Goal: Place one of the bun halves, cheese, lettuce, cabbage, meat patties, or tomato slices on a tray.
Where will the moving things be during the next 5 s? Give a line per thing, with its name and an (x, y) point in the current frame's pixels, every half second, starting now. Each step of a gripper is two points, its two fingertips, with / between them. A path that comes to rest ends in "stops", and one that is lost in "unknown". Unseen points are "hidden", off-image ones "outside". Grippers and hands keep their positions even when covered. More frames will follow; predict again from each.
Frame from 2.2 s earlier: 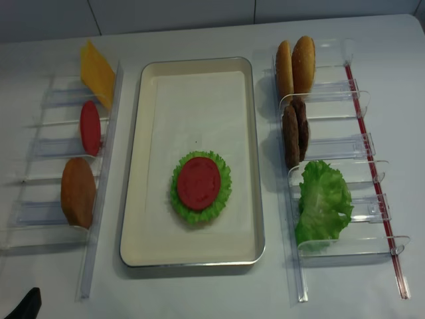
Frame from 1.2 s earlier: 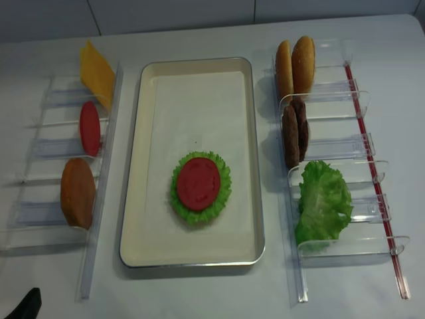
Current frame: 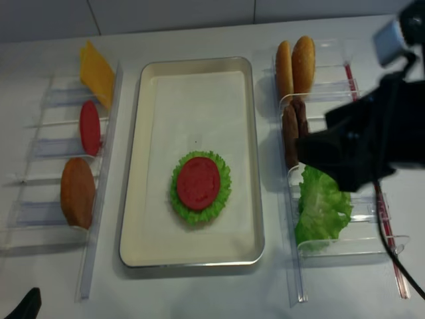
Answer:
brown meat patty: (291, 136) (291, 136) (291, 136) (291, 136) (291, 136) (292, 136) (293, 135) (294, 132) (295, 129) (289, 129) (281, 131)
right black gripper: (297, 152)/(297, 143) (285, 148)/(294, 143) (272, 144)/(290, 143) (269, 142)/(292, 140) (274, 144)/(296, 140) (281, 136)/(295, 135) (287, 130)/(295, 129) (288, 126)/(297, 126) (289, 123)/(299, 123) (285, 123)/(293, 124) (279, 124)/(287, 127)

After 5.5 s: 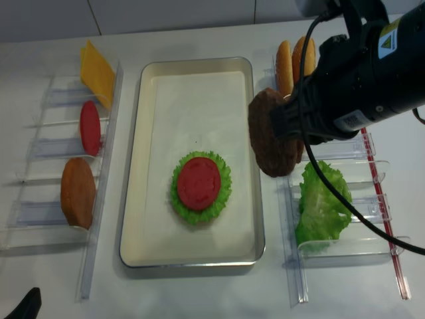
brown meat patty: (273, 132) (237, 168) (206, 147) (187, 128) (187, 144) (189, 162) (191, 170) (194, 177) (195, 178) stops
right black gripper: (274, 124)/(280, 129) (241, 156)/(247, 160) (213, 133)/(219, 138) (196, 114)/(201, 120) (195, 130)/(200, 136) (197, 147)/(202, 153) (198, 156)/(203, 161) (200, 164)/(205, 169) (202, 165)/(207, 170) (202, 163)/(211, 167) (199, 153)/(218, 158)

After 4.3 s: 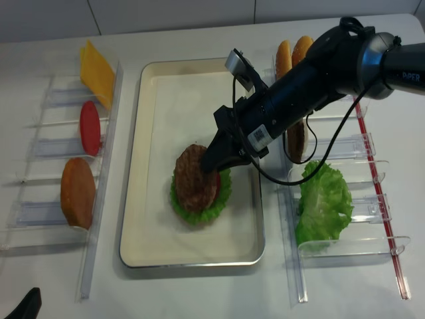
right black gripper: (203, 166)/(209, 170) (200, 157)/(215, 161) (197, 147)/(222, 153) (235, 96)/(255, 104) (273, 45)/(287, 54) (315, 37)/(325, 45) (368, 106)/(374, 116) (401, 158)/(405, 173) outside outside outside

